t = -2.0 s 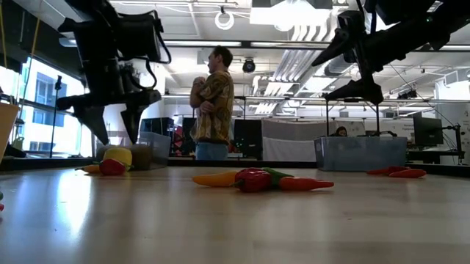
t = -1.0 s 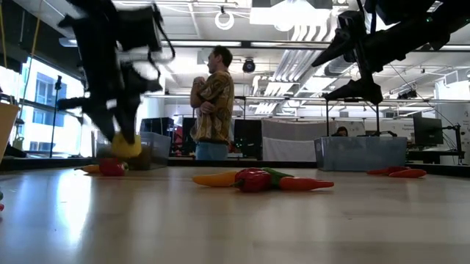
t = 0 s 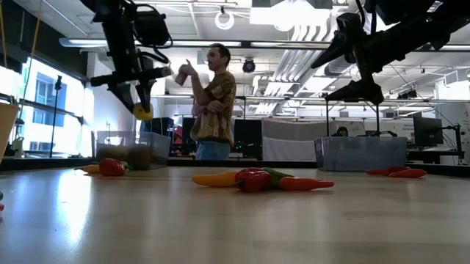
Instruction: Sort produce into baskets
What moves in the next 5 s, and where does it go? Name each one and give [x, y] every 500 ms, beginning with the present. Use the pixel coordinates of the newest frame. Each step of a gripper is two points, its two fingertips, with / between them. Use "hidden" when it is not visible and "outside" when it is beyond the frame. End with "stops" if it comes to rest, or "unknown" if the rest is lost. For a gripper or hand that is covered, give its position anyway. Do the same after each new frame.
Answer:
tan basket: [6, 131] [6, 131] [6, 131] [6, 131] [6, 131] [6, 131] [6, 131] [4, 121] [2, 115] stops
robot's left gripper: [135, 112]/[146, 111] [136, 115]/[154, 113] [151, 81]/[167, 70] [138, 91]/[153, 75] [132, 132]/[120, 135] [125, 154]/[109, 162] [119, 163]/[106, 168] [114, 159]/[99, 166] [108, 164]/[95, 171] [116, 161]/[102, 168] [116, 169]/[101, 176]
robot's right gripper: [311, 69]/[325, 99] [311, 69]/[325, 98] [309, 53]/[320, 87] outside/[304, 23] outside/[296, 25] [300, 4]/[302, 28] [300, 8]/[302, 31] [299, 12]/[302, 35] [300, 19]/[304, 40] [300, 20]/[304, 41] [302, 23]/[305, 43]

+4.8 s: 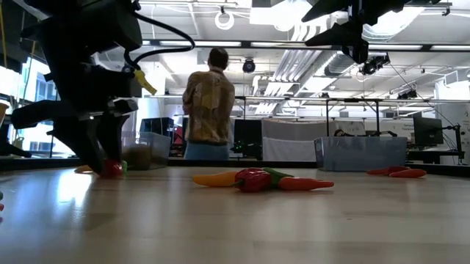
green pepper: [276, 177] [276, 177] [276, 177] [276, 177] [276, 177] [276, 177] [276, 177] [276, 177] [276, 177] [286, 178] [302, 179]
long red chili: [304, 184] [304, 184] [304, 184] [304, 184] [304, 184] [304, 184] [304, 184] [304, 184] [304, 184] [319, 185] [342, 186]
robot's left gripper: [117, 163]/[102, 170] [118, 166]/[113, 168] [69, 48]/[68, 45] outside outside outside outside [120, 57]/[117, 40] [175, 48]/[181, 31] [171, 43]/[177, 27] [170, 40]/[173, 22]
robot's right gripper: [302, 23]/[305, 43] [302, 23]/[305, 43] [301, 26]/[305, 45] [303, 33]/[307, 51] [303, 33]/[307, 51] [303, 33]/[307, 51] [301, 11]/[303, 34] [306, 8]/[307, 34] [300, 79]/[297, 99] [263, 169]/[268, 172] [278, 179]/[278, 177]

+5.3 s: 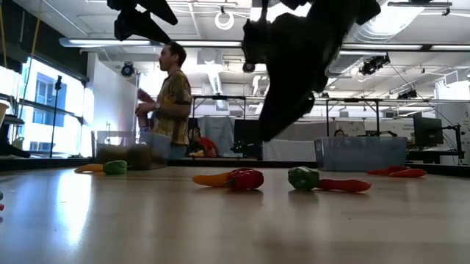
green pepper: [303, 179] [303, 179] [303, 180] [288, 165] [202, 90] [82, 53] hidden hidden hidden hidden hidden
robot's left gripper: [171, 42]/[176, 25] [171, 42]/[177, 26] [171, 42]/[176, 26] [171, 40]/[176, 24] outside [160, 0]/outside [161, 2]/outside [161, 2]/outside outside [154, 0]/outside [127, 42]/[101, 14]
robot's right gripper: [259, 133]/[264, 140] [283, 148]/[297, 155] [288, 169]/[305, 175] [294, 169]/[296, 169] [196, 61]/[196, 62] [63, 47]/[63, 47] outside outside [57, 72]/[64, 78] [230, 97]/[230, 97] [295, 68]/[295, 68]

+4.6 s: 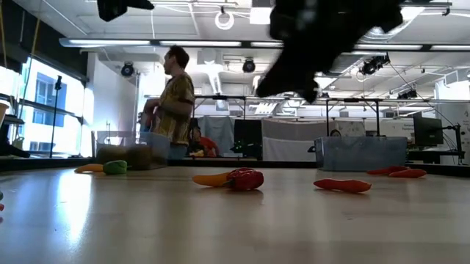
green pepper: [1, 196] [1, 196] [1, 196] [4, 191] [22, 169] [51, 106] [78, 31] hidden hidden hidden hidden
robot's left gripper: [154, 7]/outside [99, 55]/[51, 33] [57, 135]/outside [30, 177]/outside [30, 193]/outside [102, 86]/[101, 85] outside outside outside [139, 36]/[123, 10] [256, 138]/[267, 130]
robot's right gripper: [258, 94]/[258, 94] [296, 73]/[296, 73] [304, 90]/[304, 90] [305, 93]/[305, 93] [308, 96]/[308, 96] [309, 99]/[309, 99] [309, 100]/[309, 100] [310, 102]/[310, 102] [310, 101]/[310, 101] [285, 0]/[285, 0] outside

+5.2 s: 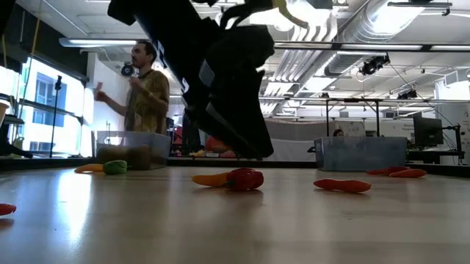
round red pepper: [245, 180] [247, 148] [249, 123] hidden hidden hidden hidden hidden hidden hidden hidden
long orange pepper: [220, 179] [195, 179] [175, 180] stops
tan basket: [2, 115] [2, 115] [2, 115] [2, 115] [2, 115] [2, 115] [2, 115] [3, 116] [3, 117] [4, 119] [7, 128]
robot's left gripper: [251, 157]/[265, 155] [243, 191]/[255, 193] [235, 97]/[235, 97] [36, 2]/[35, 1] outside outside outside outside outside outside outside
robot's right gripper: outside outside outside outside [298, 20]/[298, 20] [296, 26]/[296, 26] [296, 29]/[296, 29] [295, 42]/[295, 43] [294, 51]/[294, 51] stops

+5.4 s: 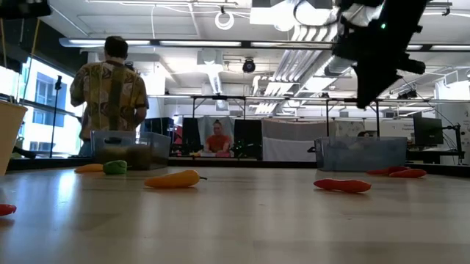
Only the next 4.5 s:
small red pepper: [397, 170] [397, 170] [397, 170] [366, 150] [251, 62] [68, 59] hidden hidden hidden hidden
robot's right gripper: [359, 108]/[360, 108] [389, 164]/[403, 163] [390, 173]/[402, 170] [359, 151]/[361, 151] [245, 59]/[245, 59] [61, 51]/[62, 52] outside outside [157, 106]/[159, 117] [252, 70]/[241, 85]

